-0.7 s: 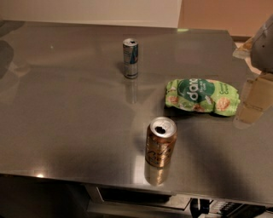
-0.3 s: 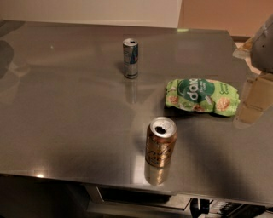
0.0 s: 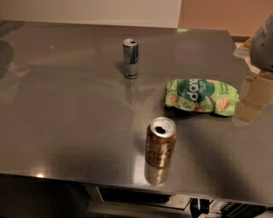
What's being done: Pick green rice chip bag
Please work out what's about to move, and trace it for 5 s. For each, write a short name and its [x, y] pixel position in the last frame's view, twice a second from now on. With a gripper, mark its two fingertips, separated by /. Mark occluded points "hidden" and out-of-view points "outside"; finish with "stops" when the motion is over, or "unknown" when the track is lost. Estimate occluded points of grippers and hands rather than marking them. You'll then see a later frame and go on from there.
green rice chip bag: [202, 97] [202, 97] [202, 97] [202, 97] [202, 97] [202, 97] [203, 97] [202, 97] [200, 97] [200, 88] [200, 76]
robot gripper: [239, 123]/[236, 53] [231, 114]/[234, 55] [223, 108]/[232, 60] [216, 103]/[229, 67] [212, 101]/[222, 75] [210, 104]/[218, 79] [209, 105]/[215, 83] [209, 103]/[214, 87] [209, 100]/[212, 93] [209, 91]/[212, 85] [211, 79]/[214, 73]

